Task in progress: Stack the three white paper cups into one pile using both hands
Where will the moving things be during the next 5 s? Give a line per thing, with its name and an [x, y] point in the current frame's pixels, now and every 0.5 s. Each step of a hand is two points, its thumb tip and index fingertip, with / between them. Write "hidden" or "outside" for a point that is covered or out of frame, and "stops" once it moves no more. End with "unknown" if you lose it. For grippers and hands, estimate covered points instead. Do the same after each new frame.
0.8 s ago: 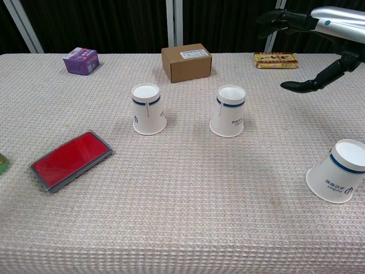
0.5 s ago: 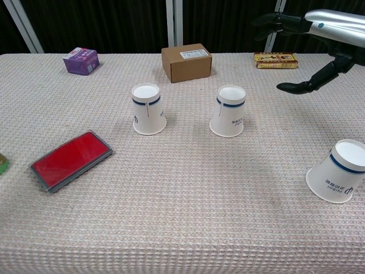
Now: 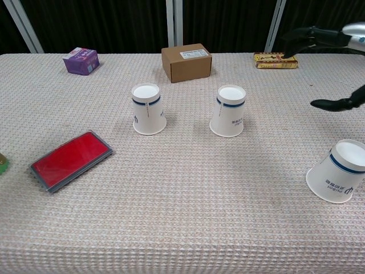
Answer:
white paper cup: [338, 171] [338, 171] [336, 169] [308, 97] [255, 72] [231, 89] [228, 105] [228, 108] stops
white paper cup: [148, 109] [148, 109] [148, 109] [148, 109] [148, 109] [148, 109] [148, 109] [148, 109] [148, 109] [150, 100] [183, 52]
left robot hand: outside outside outside outside outside outside outside [111, 100]/[139, 60] [126, 108]/[148, 75] [142, 101]/[155, 75] [176, 50]/[182, 20]
right robot hand: [311, 103]/[283, 56] outside [358, 175]/[329, 146] [329, 102]/[309, 67] [271, 75]/[256, 42] [244, 89]/[229, 60] [263, 96]/[236, 60] outside outside outside outside

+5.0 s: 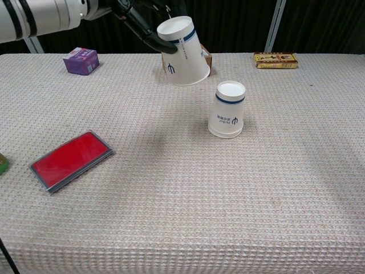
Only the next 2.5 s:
white paper cup: [183, 52] [225, 64] [229, 75] [225, 92] [222, 105] [222, 108]
left robot hand: [176, 50]/[182, 20] [223, 62]/[229, 34] [229, 74]/[236, 46] [227, 91]/[236, 64] [202, 102]/[223, 61] outside

